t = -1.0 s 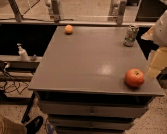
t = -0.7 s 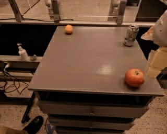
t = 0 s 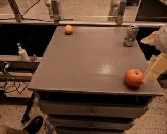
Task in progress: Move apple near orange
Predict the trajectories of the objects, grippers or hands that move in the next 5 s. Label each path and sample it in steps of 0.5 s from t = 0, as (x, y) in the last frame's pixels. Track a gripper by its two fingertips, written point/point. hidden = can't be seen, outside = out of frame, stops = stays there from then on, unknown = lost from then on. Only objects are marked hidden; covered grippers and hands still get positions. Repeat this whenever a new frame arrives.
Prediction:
red apple: (135, 78) (135, 78) (135, 78) (135, 77) (132, 72) (127, 64) (119, 54) (112, 49) (98, 40) (88, 33) (83, 31)
robot gripper: (146, 82)/(141, 41) (138, 86)/(137, 49) (132, 90)/(131, 55) (129, 88)/(128, 63) (126, 80)/(125, 61) (121, 71)/(120, 54) (113, 61)/(113, 46) (106, 55)/(107, 40) (91, 44)/(96, 31) (81, 37)/(86, 26) (76, 34)/(82, 24)

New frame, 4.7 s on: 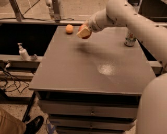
red apple: (85, 32) (82, 31) (80, 30) (78, 30) (75, 31) stops
robot gripper: (78, 35)/(83, 25) (75, 34)/(81, 24) (74, 33)/(79, 24) (71, 33)/(77, 24) (69, 34)/(75, 25) (70, 34)/(75, 25) (71, 35)/(77, 24) (73, 36)/(79, 22) (74, 37)/(82, 20) (82, 36)/(91, 17) (91, 38)/(99, 17)

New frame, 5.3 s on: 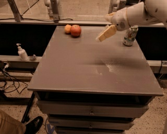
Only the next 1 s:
robot gripper: (97, 40)/(105, 17) (111, 48)/(116, 23) (121, 53)/(128, 27)

